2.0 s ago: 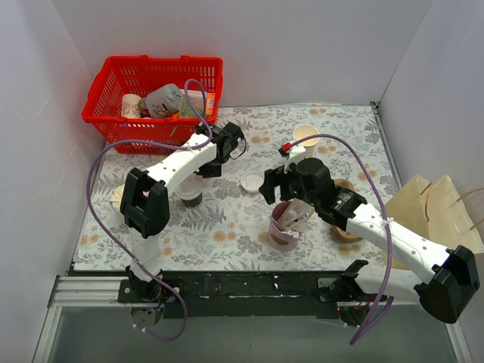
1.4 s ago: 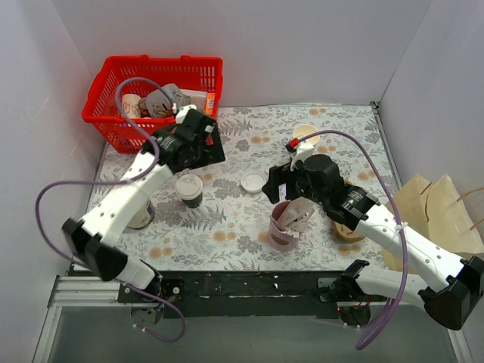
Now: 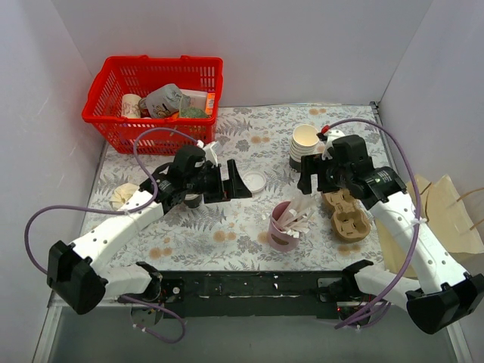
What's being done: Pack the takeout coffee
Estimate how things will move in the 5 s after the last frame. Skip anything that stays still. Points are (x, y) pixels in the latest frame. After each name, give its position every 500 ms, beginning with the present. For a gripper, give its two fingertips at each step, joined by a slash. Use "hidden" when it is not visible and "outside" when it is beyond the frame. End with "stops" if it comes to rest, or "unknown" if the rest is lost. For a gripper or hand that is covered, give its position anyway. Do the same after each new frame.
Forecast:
single cardboard cup carrier: (345, 211) (345, 211) (345, 211) (345, 211) (338, 210) (320, 213) (321, 213) (321, 213) (321, 213) (324, 212) (330, 210)
stack of cardboard cup carriers: (345, 214) (345, 214) (345, 214) (345, 214) (338, 213) (320, 215) (321, 216) (321, 216) (321, 216) (324, 214) (330, 213)
robot's left gripper: (231, 199)/(252, 194) (241, 200)/(261, 197) (239, 204)/(259, 201) (238, 204)/(259, 201) (237, 204)/(259, 201) (244, 196)/(266, 191) (249, 195)/(271, 189) (246, 202)/(268, 196) (246, 203)/(267, 197) (238, 211)/(259, 205) (239, 209)/(258, 204)
robot's right gripper: (299, 184)/(324, 180) (330, 181)/(353, 185) (322, 190)/(336, 192) (324, 191)/(331, 192) (322, 188)/(325, 189) (316, 189)/(316, 189) (311, 207)/(320, 207) (306, 219)/(316, 220) (310, 221)/(311, 221) (311, 219)/(311, 219) (319, 216)/(319, 216)

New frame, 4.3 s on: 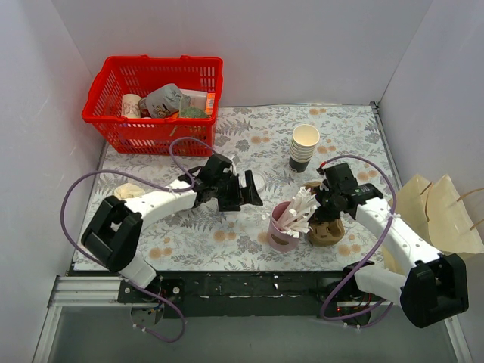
pink cup of wrapped straws: (287, 224) (287, 224) (287, 224) (287, 224) (287, 224) (286, 223) (282, 205) (265, 169) (249, 139) (250, 139) (257, 136)
single cardboard cup carrier: (322, 213) (328, 211) (334, 209) (334, 209) (331, 209) (330, 209) (330, 209) (329, 209) (327, 209) stops
stack of cardboard cup carriers: (322, 215) (328, 214) (334, 212) (334, 212) (331, 212) (330, 213) (330, 212) (329, 212) (327, 212) stops
robot's left gripper: (241, 209)/(262, 204) (239, 206)/(258, 201) (239, 211)/(258, 205) (244, 215)/(263, 211) (258, 200)/(280, 201) (267, 203)/(284, 210) (268, 203)/(269, 204) (242, 144)/(244, 144) (231, 134)/(232, 134) (231, 134)/(244, 130) (235, 128)/(260, 120)
robot's right gripper: (310, 219)/(310, 219) (313, 215)/(313, 215) (327, 216)/(327, 216) (323, 214)/(323, 214) (320, 215)/(320, 215) (318, 215)/(318, 215) (319, 215)/(319, 215) (319, 214)/(319, 214) (315, 216)/(315, 216) stops

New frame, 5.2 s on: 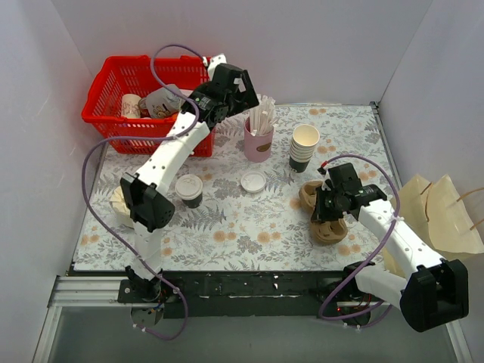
single cardboard cup carrier: (323, 211) (307, 215) (298, 213) (297, 213) (297, 213) (298, 213) (299, 211) (303, 205) (298, 202) (288, 222) (286, 223)
stack of cardboard cup carriers: (323, 214) (307, 218) (298, 216) (297, 216) (297, 216) (298, 215) (299, 213) (302, 207) (297, 204) (288, 225) (286, 225)
robot's left gripper: (226, 110)/(252, 100) (240, 173)/(267, 169) (255, 235)/(278, 230) (259, 244)/(282, 239) (262, 244)/(285, 238) (265, 242)/(287, 235) (267, 241)/(290, 233) (262, 241)/(286, 231) (258, 238)/(283, 230) (260, 230)/(285, 222) (247, 235)/(270, 226)
robot's right gripper: (313, 219)/(313, 219) (298, 221)/(298, 221) (288, 218)/(288, 218) (287, 217)/(287, 217) (287, 217)/(287, 217) (286, 216)/(286, 216) (288, 216)/(288, 216) (292, 215)/(292, 215) (292, 211)/(292, 211) (296, 220)/(296, 220) (282, 235)/(293, 231)

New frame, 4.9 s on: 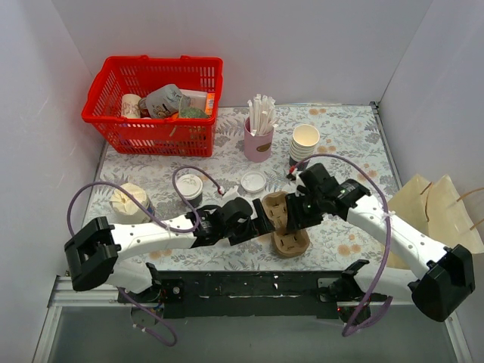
robot's left gripper: (250, 236)/(273, 227) (221, 241)/(244, 228) (223, 242)/(246, 230) (246, 239)/(268, 232) (252, 244)/(273, 236) (252, 245)/(273, 237) (253, 243)/(273, 235) (254, 245)/(274, 237) stops
robot's right gripper: (287, 230)/(296, 228) (273, 239)/(286, 232) (276, 236)/(277, 235) (275, 232)/(275, 232) (276, 231)/(276, 231) (276, 230)/(276, 230) (276, 229)/(276, 229) (275, 229)/(275, 229) (274, 230)/(274, 230) (279, 228)/(279, 228) (282, 220)/(282, 220)

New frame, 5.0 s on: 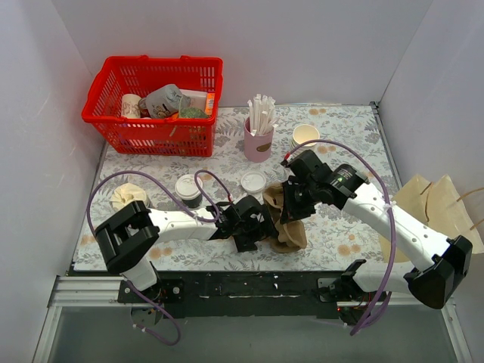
single cardboard cup carrier: (287, 216) (287, 215) (287, 213) (286, 214) (283, 216) (279, 215) (285, 203) (300, 198) (311, 195) (315, 192) (305, 192)
stack of cardboard cup carriers: (284, 220) (283, 220) (284, 219) (283, 219) (281, 220) (278, 221) (277, 220) (279, 218) (312, 209) (325, 207) (328, 206)
robot's left gripper: (255, 247)/(278, 236) (254, 247)/(278, 237) (254, 244)/(279, 236) (250, 245)/(275, 237) (228, 235)/(254, 225) (219, 238)/(245, 228) (228, 235)/(252, 224) (265, 235)/(280, 229) (306, 229)/(317, 226) (319, 229)/(342, 225) (284, 228)/(310, 225)
robot's right gripper: (282, 220)/(282, 220) (282, 223)/(282, 223) (278, 224)/(288, 222) (269, 199)/(281, 195) (261, 204)/(275, 197) (266, 198)/(266, 198) (278, 182)/(278, 182) (295, 180)/(295, 180) (308, 178)/(308, 178) (311, 177)/(311, 177) (309, 174)/(309, 174)

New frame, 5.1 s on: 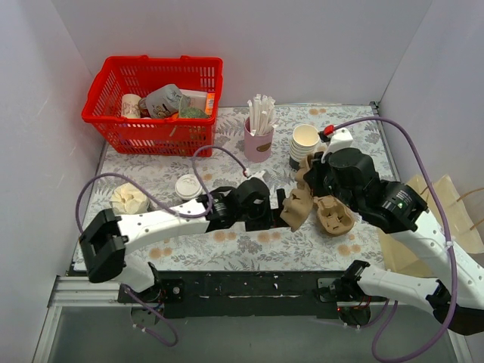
single cardboard cup carrier: (302, 193) (301, 207) (287, 223) (262, 239) (259, 241) stops
robot's left gripper: (269, 227)/(295, 224) (225, 232)/(251, 223) (199, 234)/(226, 222) (185, 239)/(211, 227) (188, 238)/(215, 226) (202, 228)/(229, 215) (202, 203)/(226, 185) (172, 193)/(195, 175) (182, 181)/(201, 166) (188, 179)/(201, 170) (191, 181)/(201, 174)
robot's right gripper: (307, 174)/(307, 174) (297, 183)/(297, 183) (277, 219)/(277, 219) (243, 231)/(252, 226) (225, 220)/(249, 210) (280, 191)/(306, 189) (278, 194)/(303, 190) (272, 192)/(294, 186) (274, 192)/(296, 185) (277, 193)/(299, 187) (279, 195)/(301, 188)

